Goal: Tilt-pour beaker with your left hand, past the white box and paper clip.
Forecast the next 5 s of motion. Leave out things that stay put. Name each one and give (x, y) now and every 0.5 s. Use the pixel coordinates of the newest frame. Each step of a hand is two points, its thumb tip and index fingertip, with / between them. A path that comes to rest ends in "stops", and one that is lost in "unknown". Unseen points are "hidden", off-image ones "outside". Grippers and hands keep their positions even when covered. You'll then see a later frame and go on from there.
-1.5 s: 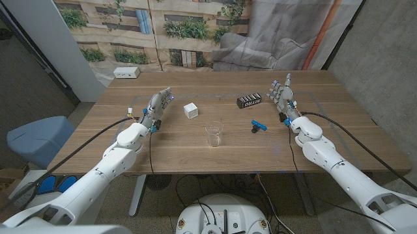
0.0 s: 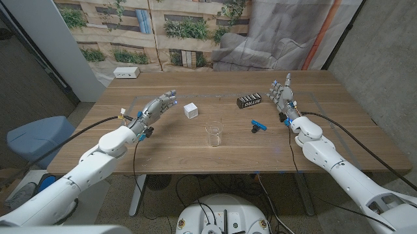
left robot hand: (175, 97)/(175, 91) (177, 105)/(177, 95) (179, 113)/(179, 99) (182, 122)/(182, 104) (186, 130)/(185, 110) (191, 139)/(189, 116) (196, 145)/(191, 121) (202, 147)/(195, 124) (206, 145)/(198, 123) (209, 143)/(200, 122) (212, 140)/(202, 120)

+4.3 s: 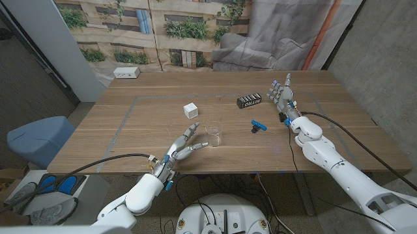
clear beaker: (214, 134) (214, 134) (214, 134) (214, 134) (214, 134) (214, 134) (214, 133) (213, 133) (212, 133) (210, 129) (208, 122)
left robot hand: (208, 144)/(199, 122) (212, 141)/(201, 121) (214, 139)/(203, 119) (217, 138)/(207, 118) (221, 138)/(212, 119) (222, 137)/(214, 120) (222, 136)/(216, 121) (221, 136)/(216, 121) (221, 135)/(215, 121) (221, 130)/(215, 117) (221, 125)/(215, 112)

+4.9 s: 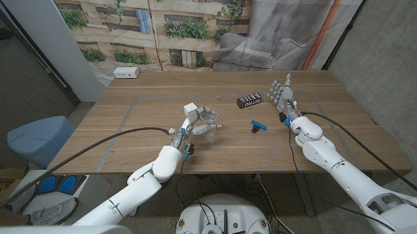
clear beaker: (208, 124) (208, 116) (207, 112) (207, 111) (208, 113) (209, 114) (210, 117) (210, 120) (210, 122) stops
left robot hand: (222, 126)/(215, 113) (220, 120)/(214, 106) (219, 116)/(215, 101) (219, 118)/(216, 102) (218, 123)/(217, 105) (218, 128)/(218, 109) (216, 133)/(219, 114) (213, 137)/(219, 119) (210, 138)/(218, 121) (207, 138)/(217, 123) (206, 138)/(216, 123)

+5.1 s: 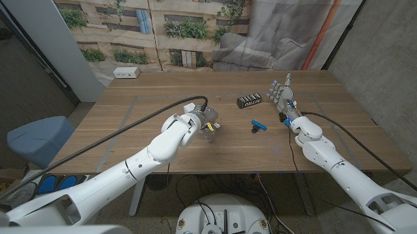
clear beaker: (208, 123) (208, 122) (209, 118) (207, 115) (206, 114) (205, 114) (205, 115) (206, 117) (206, 119) (208, 122) (210, 125)
left robot hand: (205, 138)/(216, 124) (208, 136)/(217, 121) (212, 133)/(218, 113) (215, 127)/(217, 108) (217, 121)/(216, 105) (218, 119)/(213, 104) (219, 118)/(211, 104) (220, 118)/(212, 106) (221, 118)/(214, 107) (222, 121)/(215, 110) (224, 125)/(218, 114)

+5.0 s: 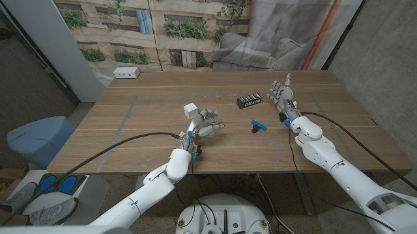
left robot hand: (224, 125)/(218, 114) (225, 129)/(218, 116) (225, 130)/(218, 117) (223, 129)/(216, 116) (221, 128)/(214, 115) (220, 129)/(212, 114) (221, 128)/(211, 111) (220, 127)/(209, 109) (217, 125)/(207, 106) (213, 121)/(204, 103) (208, 113)/(201, 97)

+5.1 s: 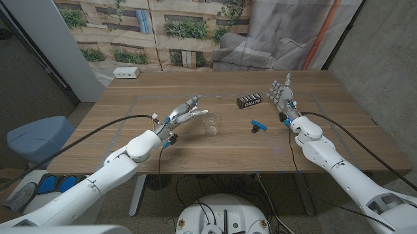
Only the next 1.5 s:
left robot hand: (207, 111)/(201, 96) (200, 102)/(194, 91) (193, 93)/(188, 86) (188, 86)/(182, 82)

